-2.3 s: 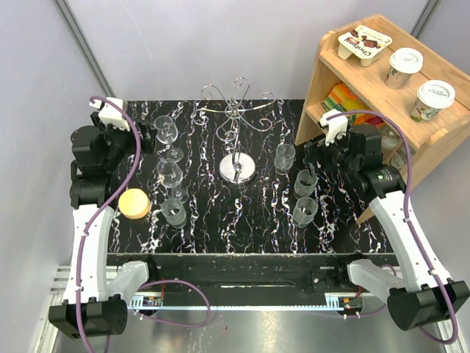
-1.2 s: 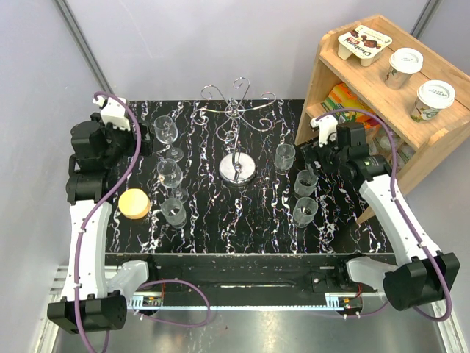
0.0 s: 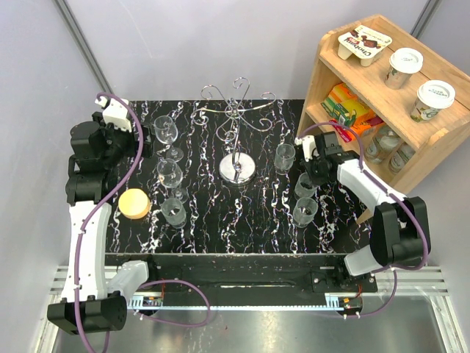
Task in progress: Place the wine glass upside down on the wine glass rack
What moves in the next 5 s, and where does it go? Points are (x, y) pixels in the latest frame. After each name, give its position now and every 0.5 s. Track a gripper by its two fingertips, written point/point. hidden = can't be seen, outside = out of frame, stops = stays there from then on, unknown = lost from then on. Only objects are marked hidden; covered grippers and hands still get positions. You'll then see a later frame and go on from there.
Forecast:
ribbed wine glass: (306, 185) (304, 165) (296, 143) (282, 114) (271, 99) (269, 97) (268, 94) (258, 92) (244, 94) (240, 103) (240, 103)
robot's left gripper: (126, 129)/(155, 135) (137, 118)/(164, 128) (179, 118)/(196, 141) (233, 104)/(242, 132) (245, 99)/(253, 125) (251, 98)/(256, 119) (252, 98)/(256, 113) (241, 96)/(247, 107) (225, 87)/(234, 98) (225, 88)/(233, 100) (231, 80)/(239, 92)
robot's right gripper: (313, 182)/(314, 181) (313, 159)/(314, 159) (302, 144)/(303, 143) (282, 97)/(282, 96) (274, 92)/(274, 91) (269, 92)/(270, 91) (269, 88)/(269, 87) (259, 91)/(259, 90) (256, 102)/(260, 100) (261, 108)/(274, 97) (247, 116)/(259, 95)

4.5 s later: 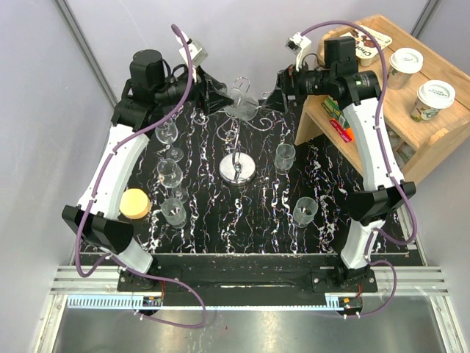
ribbed wine glass: (240, 104) (240, 103) (239, 102) (239, 101) (239, 101) (238, 101) (238, 102) (244, 117) (248, 117) (248, 99) (244, 89)
robot's left gripper: (225, 88)/(233, 99) (231, 81)/(240, 92) (236, 81)/(243, 93) (236, 82)/(243, 93) (232, 79)/(237, 90) (232, 79)/(237, 89) (229, 78)/(233, 89) (222, 71)/(230, 89) (211, 85)/(221, 103) (215, 92)/(225, 111) (227, 92)/(236, 112)
robot's right gripper: (262, 106)/(275, 94) (246, 118)/(257, 96) (241, 119)/(251, 98) (240, 121)/(249, 103) (239, 118)/(249, 98) (238, 119)/(246, 101) (238, 118)/(247, 100) (243, 127)/(253, 111) (246, 117)/(259, 102) (249, 99)/(264, 84) (243, 87)/(258, 71)

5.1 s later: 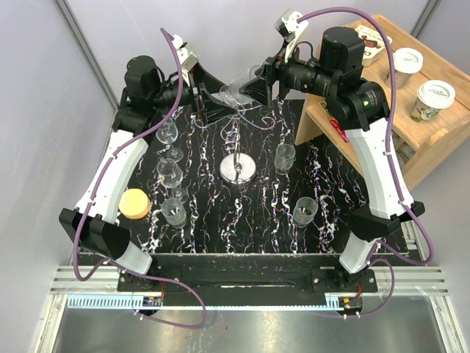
ribbed wine glass: (242, 87) (242, 90) (242, 90) (243, 88) (243, 86) (240, 92) (238, 97) (236, 102) (234, 104) stops
robot's left gripper: (229, 89)/(237, 109) (234, 93)/(236, 111) (237, 94)/(236, 113) (237, 97)/(236, 115) (235, 96)/(235, 110) (226, 91)/(228, 102) (224, 89)/(228, 99) (222, 94)/(227, 103) (222, 93)/(227, 102) (226, 94)/(230, 103) (230, 93)/(234, 102)
robot's right gripper: (241, 88)/(255, 72) (239, 92)/(250, 75) (240, 91)/(251, 75) (242, 86)/(253, 71) (242, 86)/(252, 71) (240, 104)/(249, 89) (241, 109)/(250, 94) (239, 118)/(247, 104) (238, 121)/(247, 105) (233, 127)/(243, 109) (237, 125)/(248, 105)

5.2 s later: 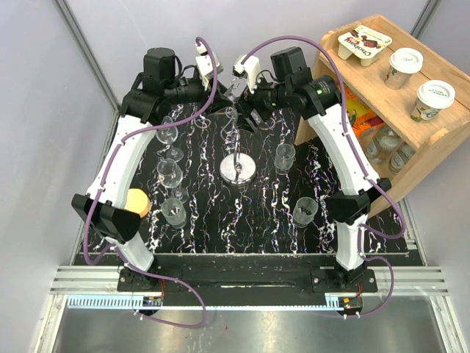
ribbed wine glass: (236, 106) (238, 106) (241, 105) (248, 108) (249, 121) (251, 134) (252, 144) (248, 142) (245, 140) (243, 137) (240, 137)
robot's left gripper: (230, 93)/(234, 103) (230, 93)/(234, 102) (228, 86)/(238, 110) (207, 75)/(221, 103) (197, 82)/(214, 108) (193, 91)/(211, 117) (193, 92)/(211, 118) (193, 92)/(211, 117) (194, 92)/(212, 117) (198, 97)/(215, 121) (202, 103)/(218, 125)
robot's right gripper: (237, 125)/(249, 105) (239, 123)/(249, 107) (241, 124)/(252, 107) (249, 123)/(260, 105) (250, 157)/(260, 140) (245, 164)/(253, 146) (239, 158)/(247, 140) (236, 154)/(244, 137) (233, 154)/(242, 137) (230, 149)/(238, 133) (230, 151)/(238, 136)

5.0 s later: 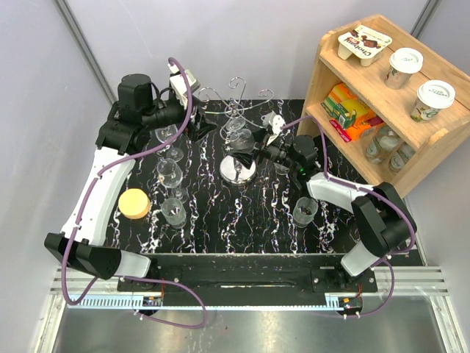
robot's left gripper: (202, 103)/(218, 125) (203, 104)/(219, 125) (203, 104)/(219, 125) (203, 104)/(219, 125) (204, 104)/(220, 126) (205, 105)/(220, 127) (207, 109)/(222, 130) (210, 113)/(224, 133) (211, 115)/(225, 134) (218, 119)/(232, 137) (218, 117)/(232, 135)
robot's right gripper: (230, 151)/(238, 136) (230, 151)/(239, 136) (231, 148)/(240, 134) (232, 148)/(243, 134) (236, 150)/(246, 137) (237, 149)/(248, 136) (237, 149)/(248, 137) (237, 149)/(248, 137) (234, 148)/(242, 135) (231, 151)/(239, 138) (231, 154)/(238, 140)

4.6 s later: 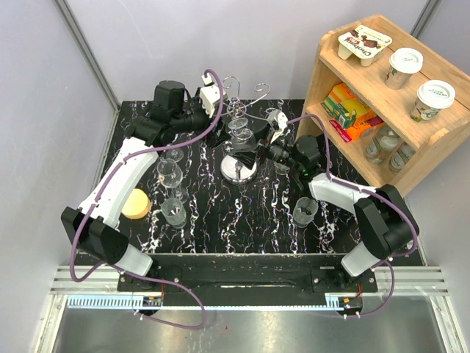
ribbed wine glass: (242, 138) (244, 140) (249, 141) (254, 141) (254, 142) (252, 144) stops
robot's left gripper: (219, 118)/(232, 137) (218, 116)/(232, 135) (216, 115)/(230, 133) (215, 114)/(229, 131) (215, 112)/(229, 129) (214, 107)/(229, 125) (212, 96)/(228, 115) (209, 94)/(225, 113) (191, 81)/(212, 102) (178, 80)/(202, 101) (173, 82)/(198, 102)
robot's right gripper: (230, 152)/(238, 138) (232, 155)/(239, 140) (237, 159)/(244, 144) (242, 153)/(252, 138) (243, 153)/(252, 138) (242, 159)/(255, 140) (248, 160)/(262, 140) (260, 167)/(275, 147) (285, 181)/(300, 162) (308, 200)/(323, 183) (309, 209)/(321, 196)

